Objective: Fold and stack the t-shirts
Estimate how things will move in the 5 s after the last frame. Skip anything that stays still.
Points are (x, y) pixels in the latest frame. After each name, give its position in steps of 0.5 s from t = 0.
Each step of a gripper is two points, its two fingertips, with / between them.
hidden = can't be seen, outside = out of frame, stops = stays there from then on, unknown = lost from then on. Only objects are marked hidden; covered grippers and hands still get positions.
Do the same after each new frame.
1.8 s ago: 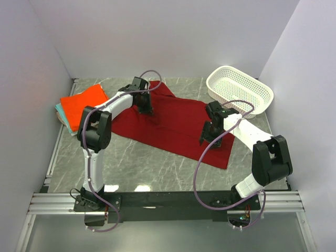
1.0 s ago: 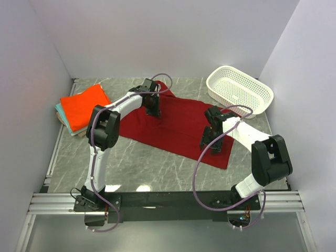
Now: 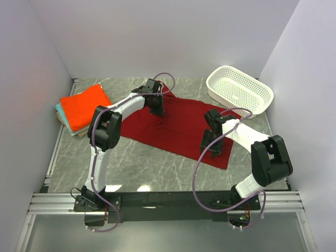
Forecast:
dark red t-shirt: (174, 125) (174, 125) (174, 125) (174, 126) (174, 130) (173, 134) (172, 137) (171, 142) (171, 149) (171, 154) (170, 156)
robot's left gripper: (165, 116)/(165, 116) (160, 105)/(172, 102) (130, 118)/(142, 112) (129, 124)/(141, 118) (128, 133)/(139, 127) (127, 146)/(140, 139) (133, 134)/(145, 127) (131, 143)/(143, 136) (129, 157)/(140, 148) (128, 166)/(140, 157) (125, 160)/(138, 149)
robot's right gripper: (202, 153)/(210, 157) (201, 151)/(210, 154) (199, 148)/(209, 152) (202, 158)/(211, 161) (205, 165)/(215, 169) (208, 166)/(218, 169) (200, 149)/(209, 152) (203, 162)/(213, 165) (206, 169)/(216, 172) (208, 173)/(218, 177) (210, 157)/(220, 161)

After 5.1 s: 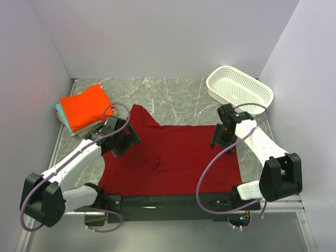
dark red t-shirt: (170, 156) (170, 156) (170, 156) (170, 156) (170, 156) (170, 156) (170, 156) (170, 156) (170, 156) (170, 152) (170, 141)
robot's left gripper: (126, 152)/(140, 142) (123, 138)/(137, 128) (120, 135)/(134, 125) (120, 134)/(133, 124) (123, 112)/(135, 106) (130, 103)/(135, 101) (130, 107)/(136, 105) (134, 106)/(135, 105) (136, 105)/(136, 105) (136, 97)/(136, 97) (136, 86)/(136, 86)
robot's right gripper: (213, 149)/(223, 153) (231, 126)/(236, 128) (231, 125)/(235, 127) (230, 125)/(233, 127) (231, 126)/(231, 126) (231, 127)/(231, 127) (231, 127)/(231, 127) (231, 127)/(231, 127) (231, 128)/(231, 128) (232, 121)/(232, 121) (232, 112)/(232, 112)

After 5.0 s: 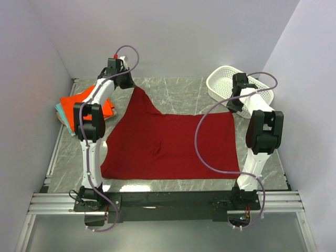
dark red t-shirt: (170, 141) (170, 143) (171, 148) (171, 152) stops
robot's left gripper: (136, 86)/(136, 86) (129, 95)/(129, 95) (124, 116)/(124, 116) (117, 125)/(117, 125) (116, 130)/(116, 130) (117, 137)/(117, 137) (120, 140)/(120, 140) (117, 131)/(117, 131) (116, 127)/(116, 127) stops
robot's right gripper: (233, 112)/(233, 112) (235, 117)/(235, 117) (236, 129)/(236, 129) (237, 133)/(237, 133) (237, 141)/(237, 141) (233, 139)/(240, 143) (199, 135)/(205, 136) (144, 139)/(150, 138) (138, 148)/(143, 146) (140, 150)/(145, 148) (140, 150)/(145, 148)

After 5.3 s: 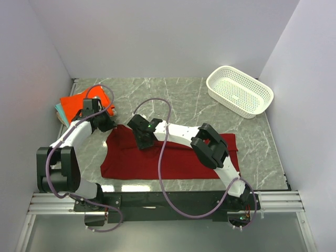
dark red t-shirt: (171, 154) (171, 154) (171, 155) (171, 155) (171, 155) (171, 155) (171, 155) (171, 155) (174, 151) (177, 145) (178, 142)
robot's left gripper: (117, 125)/(117, 125) (116, 125)/(116, 125) (115, 131)/(115, 131) (117, 146)/(117, 146) (122, 162)/(122, 162) (121, 168)/(125, 164) (123, 152)/(127, 148) (130, 148)/(134, 143) (136, 141)/(141, 137) (145, 123)/(150, 120) (150, 110)/(156, 107)
robot's right gripper: (140, 149)/(144, 147) (144, 148)/(144, 148) (144, 147)/(144, 147) (155, 154)/(155, 154) (161, 163)/(161, 163) (162, 165)/(162, 165) (168, 166)/(174, 163) (180, 141)/(186, 141) (194, 145)/(200, 145) (195, 145)/(200, 145) (193, 149)/(199, 150)

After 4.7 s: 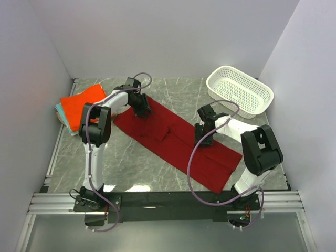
dark red t-shirt: (178, 143) (178, 142) (178, 142) (177, 140) (176, 139) (173, 137) (165, 130) stops
robot's left gripper: (147, 117)/(152, 115) (151, 107)/(157, 104) (150, 106)/(156, 103) (149, 121)/(155, 118) (153, 114)/(158, 111) (155, 108)/(160, 105) (153, 100)/(160, 97) (151, 98)/(159, 95) (145, 122)/(154, 120) (135, 159)/(144, 157) (137, 172)/(145, 169)
robot's right gripper: (195, 146)/(201, 147) (193, 153)/(199, 154) (195, 150)/(202, 151) (197, 158)/(206, 158) (196, 163)/(205, 164) (177, 170)/(185, 170) (163, 166)/(172, 166) (166, 160)/(175, 160) (186, 176)/(195, 176) (188, 177)/(192, 177) (189, 178)/(191, 178)

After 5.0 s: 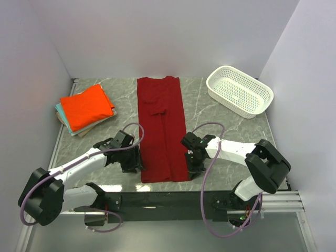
dark red t-shirt: (163, 130) (163, 130) (163, 130) (163, 130) (163, 130) (163, 129) (163, 125) (162, 119) (162, 114) (161, 111) (161, 110)
robot's left gripper: (137, 172)/(145, 169) (139, 178)/(146, 176) (142, 179)/(145, 178) (144, 179)/(144, 179) (142, 179)/(142, 179) (142, 175)/(142, 175) (143, 161)/(143, 161) (141, 146)/(141, 146) (141, 126)/(141, 126) (141, 120)/(141, 120) (141, 118)/(141, 118)
robot's right gripper: (189, 178)/(191, 178) (188, 179)/(190, 179) (188, 179)/(190, 179) (189, 179)/(189, 179) (190, 179)/(190, 179) (191, 177)/(191, 177) (188, 160)/(188, 160) (186, 144)/(186, 144) (182, 125)/(182, 125) (182, 121)/(182, 121) (181, 117)/(181, 117)

